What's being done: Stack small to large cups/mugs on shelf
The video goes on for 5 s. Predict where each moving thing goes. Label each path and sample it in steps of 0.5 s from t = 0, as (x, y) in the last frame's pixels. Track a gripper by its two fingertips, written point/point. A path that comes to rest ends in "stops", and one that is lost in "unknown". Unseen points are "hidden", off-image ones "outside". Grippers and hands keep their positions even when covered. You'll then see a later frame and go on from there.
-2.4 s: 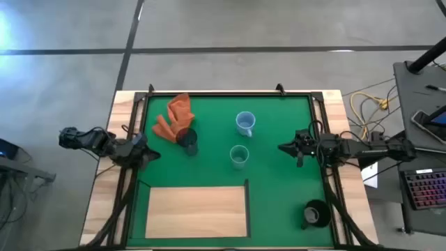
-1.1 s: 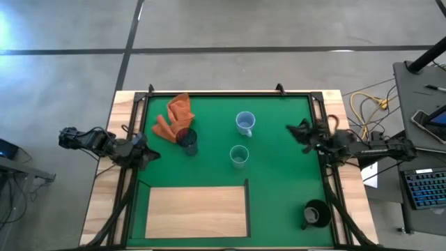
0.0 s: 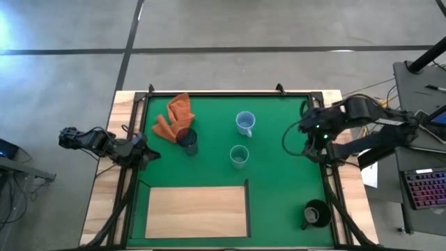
black mug: (316, 215) (316, 215) (316, 215) (316, 215) (316, 215) (316, 215) (309, 213) (287, 203) (258, 183) (242, 190) (226, 197)
robot's right gripper: (303, 156)/(303, 156) (333, 191)/(333, 191) (326, 196)/(326, 196) (317, 200)/(324, 196) (320, 206)/(326, 200) (320, 210)/(326, 204) (319, 206)/(319, 206) (296, 187)/(296, 187) (263, 166)/(263, 165) (234, 169)/(234, 169) (226, 184)/(226, 183)

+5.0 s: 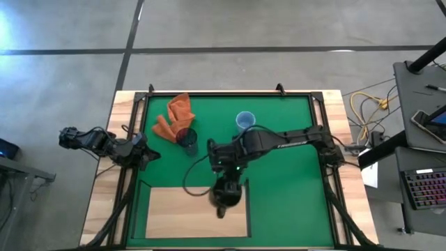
black mug: (226, 197) (229, 203) (231, 210) (229, 212) stops
robot's left gripper: (160, 155)/(160, 156) (160, 155)/(160, 156) (159, 155)/(160, 156) (160, 155)/(160, 156) (159, 155)/(160, 156) (160, 153)/(161, 154) (163, 149)/(164, 149) (148, 122)/(146, 124) (164, 147)/(162, 150) (188, 155)/(186, 157) (190, 172)/(190, 172)
robot's right gripper: (226, 184)/(226, 183) (223, 196)/(223, 196) (232, 196)/(232, 195) (232, 202)/(232, 196) (220, 179)/(219, 171) (228, 114)/(232, 108) (222, 115)/(226, 110) (228, 114)/(232, 108) (230, 108)/(235, 103) (235, 112)/(239, 107) (249, 124)/(252, 121)

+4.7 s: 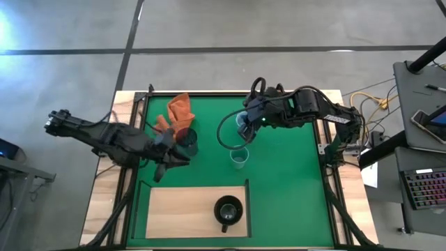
light blue mug: (245, 123) (245, 123) (245, 123) (245, 123) (245, 123) (245, 123) (245, 123) (245, 123) (245, 124) (243, 126) (233, 133)
robot's left gripper: (188, 159)/(188, 161) (194, 180)/(194, 180) (211, 197)/(211, 197) (219, 208)/(219, 208) (210, 204)/(210, 204) (193, 154)/(194, 158) (177, 144)/(178, 148) (175, 135)/(175, 139) (178, 137)/(179, 140) (178, 136)/(179, 139) (174, 136)/(175, 140)
robot's right gripper: (243, 117)/(246, 112) (252, 129)/(252, 128) (254, 143)/(254, 143) (254, 148)/(254, 148) (254, 147)/(255, 147) (252, 123)/(257, 118) (248, 109)/(252, 107) (250, 115)/(254, 113) (250, 119)/(253, 118) (249, 121)/(249, 121) (240, 113)/(240, 113)

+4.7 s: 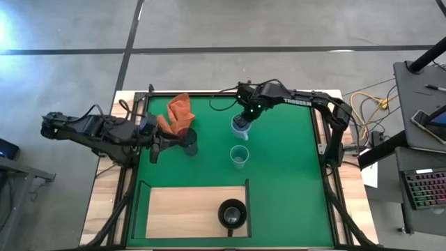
light blue mug: (241, 128) (225, 137) (211, 159) (203, 192) (195, 209) (194, 214) (199, 215) (202, 217) (202, 220) stops
robot's left gripper: (177, 135)/(178, 139) (173, 137)/(174, 141) (174, 141)/(175, 144) (179, 162)/(180, 166) (174, 182)/(175, 186) (181, 201)/(182, 205) (187, 213)/(188, 217) (192, 218)/(192, 222) (193, 214)/(194, 219) (196, 207)/(197, 211) (184, 209)/(185, 213)
robot's right gripper: (246, 119)/(246, 119) (230, 116)/(230, 116) (214, 156)/(214, 155) (206, 187)/(206, 187) (193, 200)/(193, 200) (204, 198)/(204, 198) (209, 203)/(209, 203) (206, 209)/(208, 206) (209, 214)/(211, 211) (209, 211)/(211, 208) (207, 204)/(209, 201)

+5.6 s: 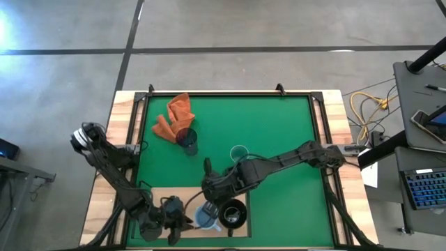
robot's left gripper: (193, 224)/(194, 228) (195, 227)/(196, 231) (197, 221)/(198, 225) (197, 220)/(198, 224) (197, 213)/(198, 217) (194, 218)/(195, 222) (198, 230)/(199, 234) (208, 237)/(209, 241) (207, 228)/(208, 232) (203, 230)/(205, 233) (199, 223)/(200, 227)
robot's right gripper: (211, 200)/(213, 196) (215, 198)/(215, 198) (214, 201)/(214, 201) (214, 209)/(214, 209) (214, 209)/(214, 209) (212, 196)/(212, 196) (213, 193)/(213, 193) (219, 198)/(219, 198) (218, 204)/(218, 204) (219, 206)/(220, 206) (220, 201)/(220, 201)

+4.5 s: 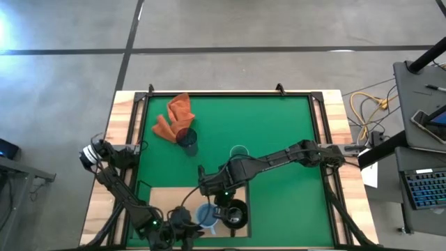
robot's left gripper: (203, 230)/(205, 233) (199, 223)/(200, 227) (197, 220)/(199, 223) (197, 217)/(199, 220) (196, 217)/(198, 220) (197, 215)/(199, 219) (197, 213)/(199, 216) (195, 218)/(197, 221) (197, 220)/(199, 224) (199, 216)/(201, 219) (198, 215)/(200, 218)
robot's right gripper: (219, 206)/(220, 206) (220, 201)/(220, 201) (218, 197)/(218, 197) (219, 202)/(219, 202) (217, 205)/(217, 205) (218, 207)/(218, 207) (220, 206)/(220, 206) (218, 199)/(218, 199) (216, 197)/(216, 197) (217, 201)/(217, 201) (218, 203)/(218, 203)

